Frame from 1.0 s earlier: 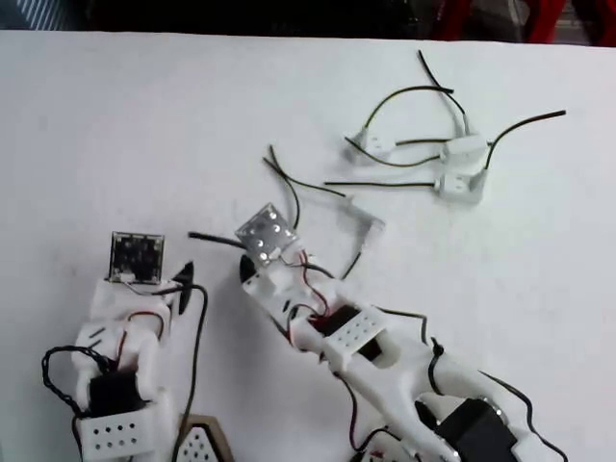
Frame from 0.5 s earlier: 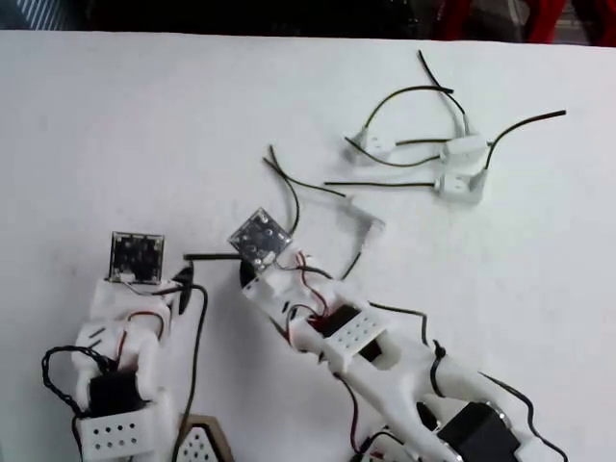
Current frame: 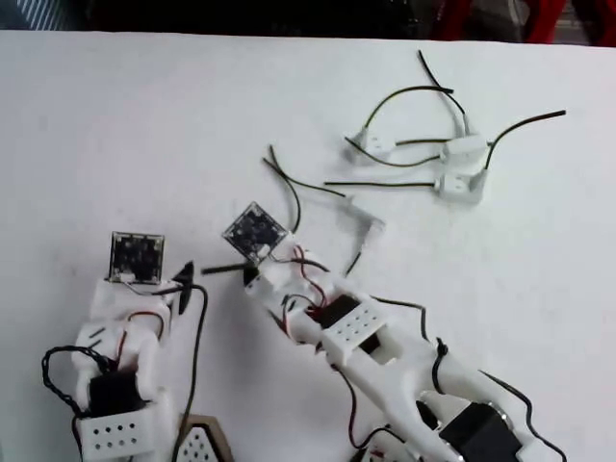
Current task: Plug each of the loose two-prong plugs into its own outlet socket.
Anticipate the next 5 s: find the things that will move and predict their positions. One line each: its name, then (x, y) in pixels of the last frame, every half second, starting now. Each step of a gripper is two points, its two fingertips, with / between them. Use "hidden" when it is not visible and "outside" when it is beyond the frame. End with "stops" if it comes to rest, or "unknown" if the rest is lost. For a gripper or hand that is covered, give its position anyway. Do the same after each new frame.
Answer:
white socket with plug and wires: (272, 257) (273, 256) (274, 255) (275, 252) (275, 250) (278, 244) (300, 258) (300, 258) (300, 258) (305, 251) (324, 222)
right gripper: (247, 266)/(264, 256) (249, 267)/(265, 258) (251, 268)/(267, 259) (257, 266)/(272, 257) (261, 264)/(274, 255) (265, 259)/(278, 250) (287, 267)/(300, 258) (295, 259)/(309, 252) (278, 276)/(292, 268) (271, 276)/(285, 268) (295, 224)/(309, 219)

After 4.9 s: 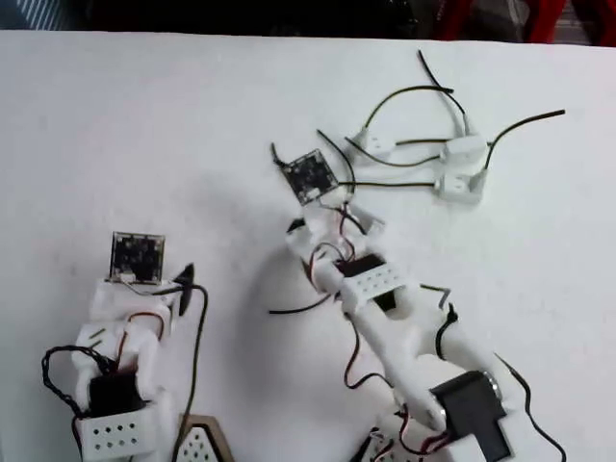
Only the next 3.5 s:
left gripper: (192, 264)/(178, 275) (192, 264)/(178, 275) (192, 264)/(178, 275) (192, 264)/(178, 275) (203, 274)/(190, 283) (221, 302)/(209, 307) (223, 321)/(212, 323) (223, 321)/(212, 323)
right gripper: (292, 223)/(306, 218) (309, 226)/(322, 223) (323, 258)/(336, 257) (324, 267)/(336, 265) (356, 290)/(367, 288) (361, 323)/(372, 319) stops

